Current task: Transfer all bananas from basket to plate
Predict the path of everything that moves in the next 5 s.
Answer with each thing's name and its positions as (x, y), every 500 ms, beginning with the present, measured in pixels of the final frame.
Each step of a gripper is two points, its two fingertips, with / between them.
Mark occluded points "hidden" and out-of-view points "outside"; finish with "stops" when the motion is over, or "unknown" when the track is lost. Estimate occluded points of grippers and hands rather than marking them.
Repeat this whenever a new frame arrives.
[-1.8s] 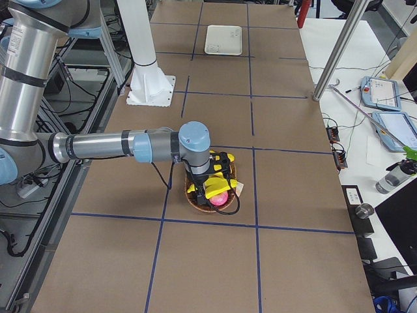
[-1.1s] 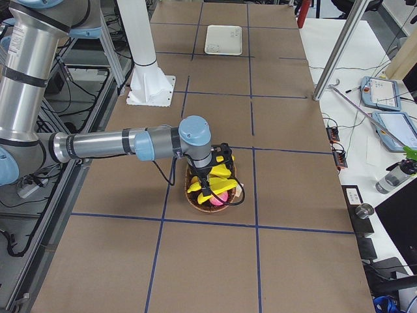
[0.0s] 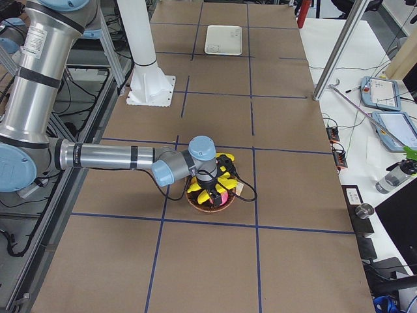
yellow banana: (217, 190) (217, 190) (217, 190) (217, 190) (217, 190) (217, 190) (220, 189) (223, 189) (228, 175) (236, 146) (237, 120)
robot's right gripper: (205, 187)/(216, 203) (203, 185)/(214, 201) (205, 186)/(215, 202) (206, 187)/(216, 201) (207, 191)/(215, 204) (206, 193)/(214, 205) (207, 195)/(211, 201) (211, 197)/(216, 204) (221, 184)/(226, 190) (228, 153)/(232, 160) (227, 116)/(229, 123)

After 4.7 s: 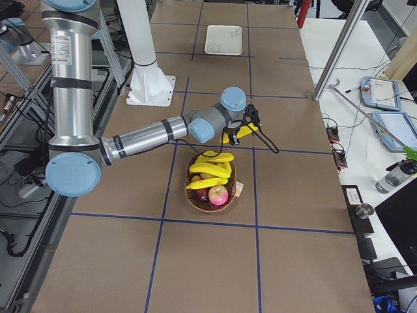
yellow banana: (239, 133) (234, 108) (230, 84) (225, 59) (224, 54) (222, 50) (221, 47) (220, 46) (221, 46) (221, 46) (222, 40)
robot's left gripper: outside (235, 1)/(232, 4) (234, 15)/(234, 15) (231, 30)/(234, 30) (227, 41)/(229, 40) (224, 45)/(227, 44) (223, 48)/(225, 47) (223, 51)/(225, 50) (223, 51)/(224, 51) (224, 51)/(225, 51) (230, 44)/(231, 45)
robot's right gripper: (229, 135)/(232, 142) (225, 100)/(226, 107) (218, 76)/(218, 82) (212, 60)/(213, 66) (211, 54)/(212, 60) (210, 51)/(211, 57) (208, 49)/(209, 55) (208, 48)/(209, 54) (208, 46)/(209, 55) (212, 46)/(213, 61) (221, 60)/(221, 76)

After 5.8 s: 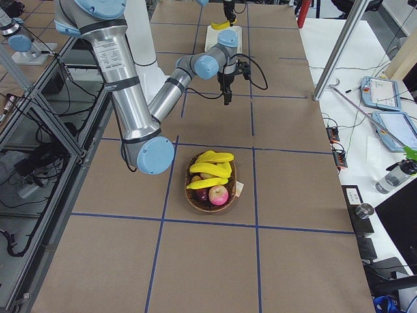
robot's left gripper: (229, 26)/(231, 28) (231, 24)/(232, 26) (231, 25)/(232, 28) (233, 17)/(236, 22) (234, 14)/(236, 19) stops
robot's right gripper: (223, 91)/(227, 105) (220, 107)/(227, 120) (218, 115)/(226, 128) (213, 122)/(221, 135) (203, 140)/(210, 154) (198, 158)/(205, 174) (198, 172)/(204, 188) (199, 178)/(205, 195) (198, 179)/(203, 195) (195, 180)/(200, 192) (195, 181)/(199, 191)

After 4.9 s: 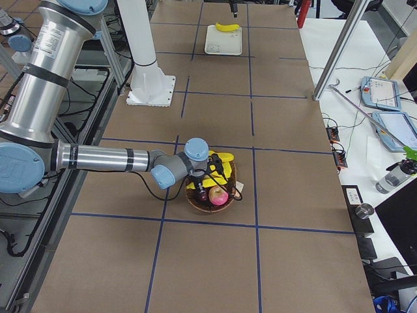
yellow banana: (207, 183) (212, 180) (217, 176) (221, 173) (229, 145) (237, 116) (235, 99) (232, 82) (229, 67) (226, 61) (223, 56)
robot's left gripper: (233, 14)/(235, 19) (233, 14)/(235, 19) (233, 14)/(235, 19) (233, 14)/(235, 19) (236, 13)/(238, 17) (240, 20)/(242, 20) (236, 30)/(240, 27) (235, 32)/(241, 29) (236, 38)/(244, 34) (229, 49)/(238, 46) (224, 54)/(233, 52)
robot's right gripper: (195, 180)/(199, 191) (196, 184)/(199, 190) (201, 181)/(204, 188) (208, 175)/(210, 182) (220, 154)/(223, 160) (227, 118)/(231, 124) (225, 91)/(227, 97) (220, 78)/(222, 84) (215, 66)/(216, 73) (211, 57)/(212, 64) (209, 55)/(210, 61)

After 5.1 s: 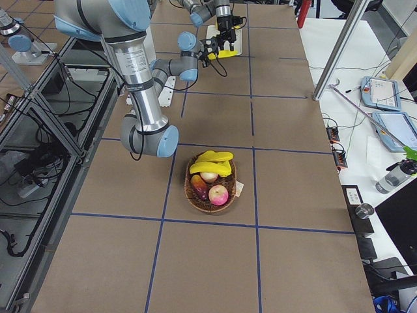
yellow banana: (222, 54) (222, 54) (221, 53) (221, 53) (221, 53) (222, 50) (223, 39) (225, 28) (227, 24) (229, 27) (229, 30)
robot's left gripper: (223, 56)/(232, 53) (222, 57)/(230, 55) (223, 58)/(229, 57) (224, 59)/(228, 58) (224, 59)/(227, 59) (226, 58)/(229, 58) (228, 47)/(230, 49) (226, 31)/(228, 33) (231, 23)/(233, 25) (233, 27)/(236, 29) (233, 30)/(235, 32)
robot's right gripper: (209, 55)/(210, 61) (208, 54)/(209, 60) (208, 54)/(209, 60) (207, 54)/(208, 61) (206, 48)/(208, 64) (211, 51)/(213, 67) (219, 64)/(220, 80) (219, 79)/(222, 94) (215, 91)/(220, 105) stops

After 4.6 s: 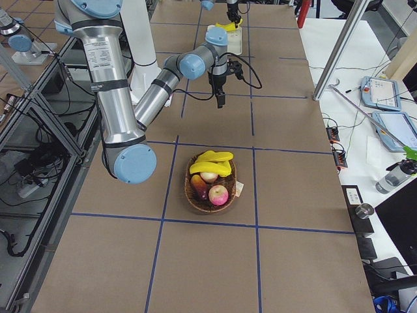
robot's left gripper: (233, 28)/(236, 29) (233, 30)/(235, 32) (233, 22)/(239, 24) (234, 19)/(239, 21) (233, 20)/(238, 21) stops
robot's right gripper: (215, 94)/(220, 107) (215, 94)/(220, 108) (214, 96)/(219, 109) (205, 108)/(211, 121) (199, 132)/(205, 147) (202, 153)/(206, 169) (203, 162)/(206, 177) (201, 163)/(204, 178) (200, 166)/(203, 179) (200, 168)/(202, 179) (200, 169)/(202, 179)

